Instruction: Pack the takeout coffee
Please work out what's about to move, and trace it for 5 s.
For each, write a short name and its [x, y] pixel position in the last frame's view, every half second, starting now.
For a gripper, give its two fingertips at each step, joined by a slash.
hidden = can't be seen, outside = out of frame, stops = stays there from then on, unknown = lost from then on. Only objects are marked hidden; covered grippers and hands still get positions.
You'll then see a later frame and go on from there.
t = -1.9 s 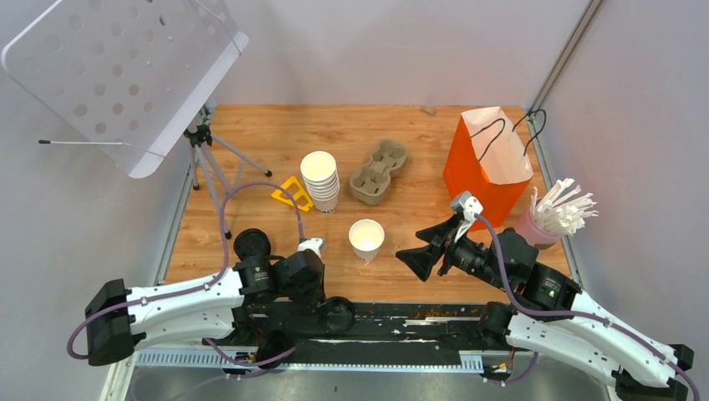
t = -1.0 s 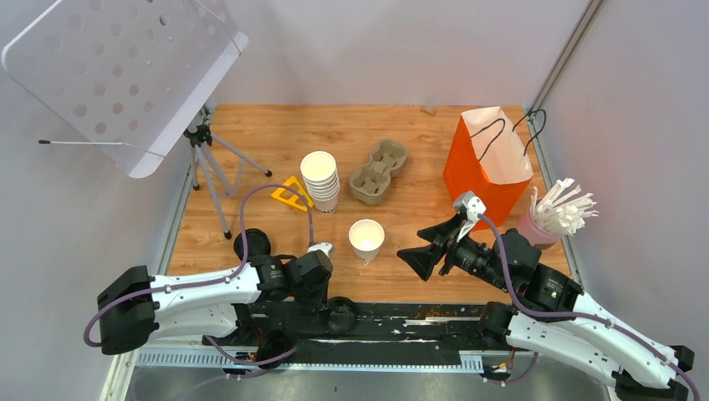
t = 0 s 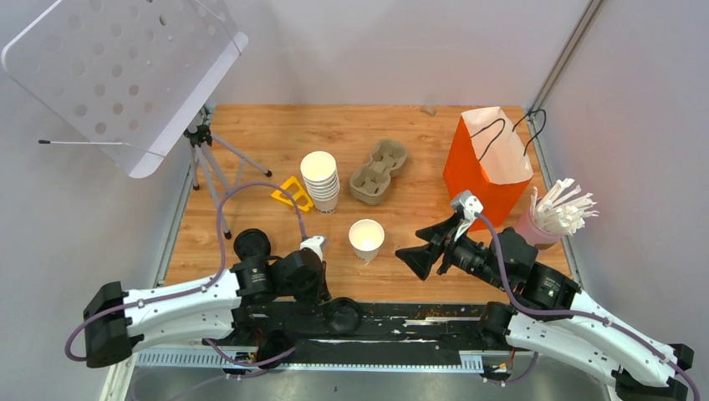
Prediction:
black cup lid: [342, 316] [343, 316] [343, 316] [343, 316] [350, 303] [357, 263] [370, 243] [374, 240] [373, 241] [372, 240] [379, 230]
robot's left gripper: [330, 297]/[330, 297] [321, 295]/[327, 296] [320, 303]/[328, 305] [324, 309]/[329, 311] [334, 297]/[334, 297] [345, 261]/[345, 261] [365, 247]/[365, 247] [368, 245]/[368, 245] [369, 247]/[369, 247] [369, 247]/[369, 247] [363, 248]/[364, 240]
robot's right gripper: [396, 252]/[414, 233] [393, 252]/[411, 233] [395, 251]/[413, 232] [398, 250]/[416, 231] [397, 252]/[415, 233] [389, 263]/[401, 224] [374, 268]/[385, 221] [372, 266]/[384, 220] [368, 263]/[379, 219] [369, 261]/[378, 223] [372, 253]/[383, 217]

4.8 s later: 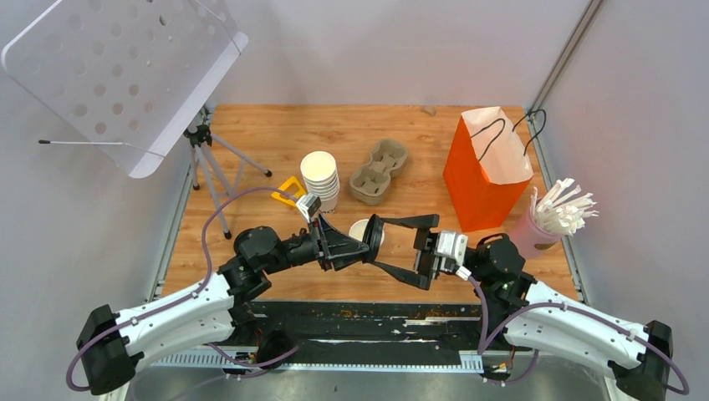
black cup lid: [372, 238] [394, 213] [382, 223] [370, 228] [366, 231] stops
robot's left gripper: [369, 250]/[368, 245] [328, 238]/[344, 229] [302, 243]/[329, 249] [297, 243]/[321, 257] stops
robot's right gripper: [369, 258]/[378, 221] [387, 230]/[405, 202] [378, 227]/[402, 210] [364, 232]/[388, 216] [356, 236]/[379, 220] [361, 242]/[382, 224] [361, 241]/[382, 223] [357, 236]/[378, 219] stops

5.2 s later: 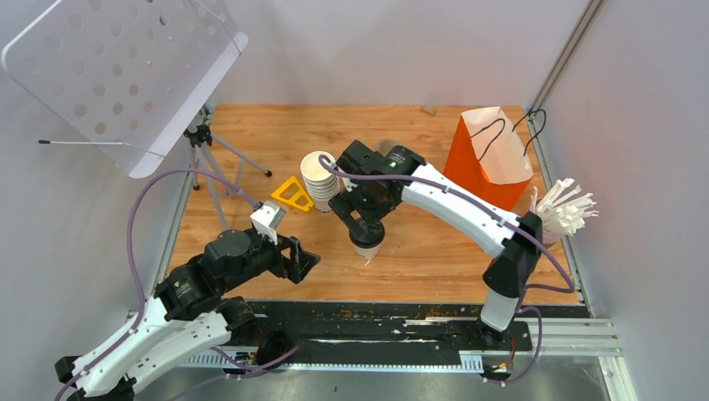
black cup lid: [367, 233] [367, 233] [368, 233] [368, 233] [369, 234] [369, 234] [367, 238] [364, 249] stops
white paper cup: [367, 239] [367, 239] [367, 239] [367, 239] [368, 240] [368, 240] [367, 243] [364, 255] stops
robot's left gripper: [295, 241]/[319, 256] [325, 240]/[346, 246] [341, 229]/[357, 230] [347, 227]/[358, 227] [352, 228]/[359, 228] [351, 230]/[357, 230] [351, 234]/[356, 233] [342, 254]/[356, 253] [340, 259]/[353, 256] [347, 262]/[355, 259] [348, 264]/[353, 261]
robot's right gripper: [357, 234]/[382, 214] [370, 221]/[386, 212] [373, 225]/[380, 220] [375, 228]/[381, 225] [378, 229]/[383, 226] [376, 229]/[381, 226] [375, 229]/[379, 226] [369, 237]/[373, 233] [367, 241]/[371, 236] stops

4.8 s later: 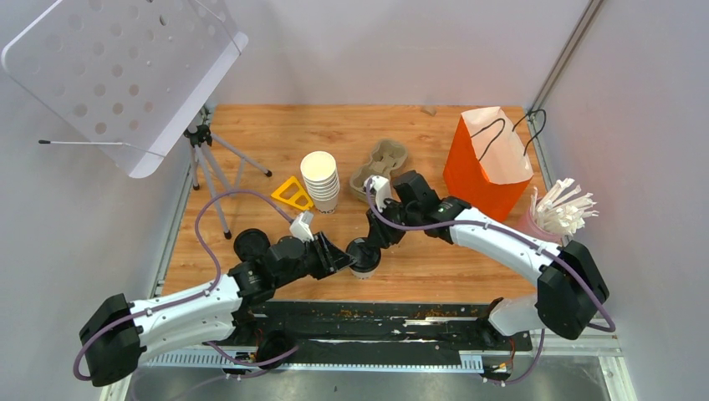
robot's left gripper: [348, 262]/[354, 260] [351, 263]/[356, 261] [345, 268]/[352, 264] [337, 271]/[350, 267] [336, 260]/[351, 257] [338, 249]/[354, 247] [347, 248]/[355, 247] [351, 251]/[357, 250] [356, 254]/[361, 253] [348, 265]/[359, 262] [335, 258]/[351, 258]
robot's right gripper: [368, 242]/[372, 238] [369, 243]/[374, 238] [367, 246]/[372, 240] [368, 244]/[378, 234] [371, 240]/[385, 230] [376, 248]/[390, 242] [378, 245]/[384, 242] [379, 245]/[384, 243] [379, 245]/[384, 242] [377, 248]/[382, 244] [379, 247]/[393, 238]

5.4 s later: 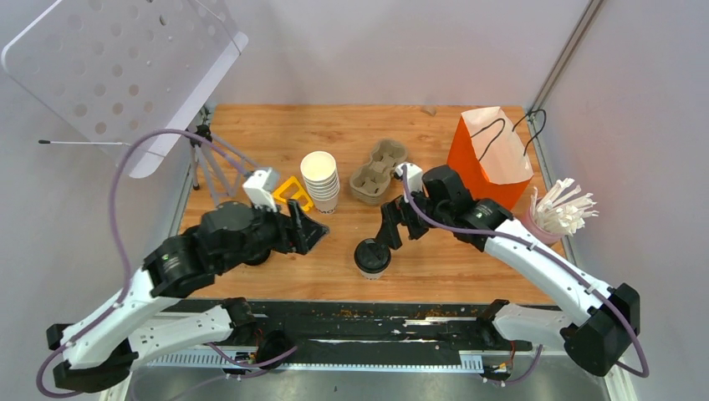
black cup lid: [372, 255] [372, 256] [372, 257] [372, 257] [382, 250] [401, 239] [419, 227] [424, 223] stops
white paper cup: [372, 260] [372, 260] [372, 260] [372, 260] [382, 254] [400, 244] [418, 233] [423, 230] stops
robot's left gripper: [304, 222]/[328, 227] [261, 235]/[288, 243] [260, 244]/[286, 255] [258, 243]/[284, 253] [257, 242]/[283, 252] [257, 242]/[283, 252] [257, 242]/[283, 252] [256, 241]/[284, 250] [264, 236]/[296, 244] [291, 181]/[317, 182] [298, 162]/[310, 162]
robot's right gripper: [376, 239]/[399, 223] [360, 255]/[385, 233] [356, 261]/[381, 237] [359, 261]/[382, 239] [362, 258]/[383, 237] [376, 249]/[398, 231] [406, 226]/[431, 215] [412, 225]/[442, 213] [404, 211]/[435, 199] [387, 235]/[414, 217] [395, 242]/[421, 223]

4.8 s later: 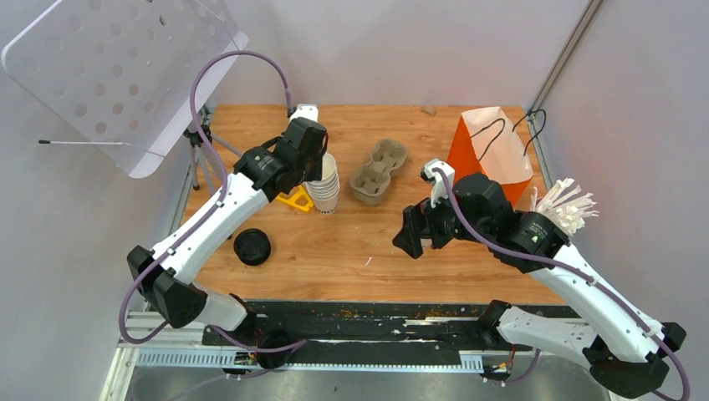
white paper cup: [319, 173] [319, 173] [320, 172] [324, 162] [326, 156] [324, 190] [330, 246] [333, 256] stops
robot's left gripper: [299, 165]/[314, 166] [296, 162]/[306, 162] [301, 164]/[304, 165] [306, 152]/[306, 152] [309, 141]/[309, 141] [307, 175]/[307, 175] [315, 239]/[315, 239] [312, 242]/[323, 245] [281, 229]/[310, 229] [255, 252]/[280, 232] [245, 257]/[255, 245]
robot's right gripper: [394, 241]/[420, 222] [396, 244]/[422, 224] [395, 244]/[421, 225] [392, 244]/[418, 225] [394, 243]/[420, 224] [411, 229]/[443, 215] [412, 239]/[443, 225] [410, 246]/[439, 231] [409, 248]/[436, 229] [402, 245]/[428, 224] [402, 245]/[428, 223]

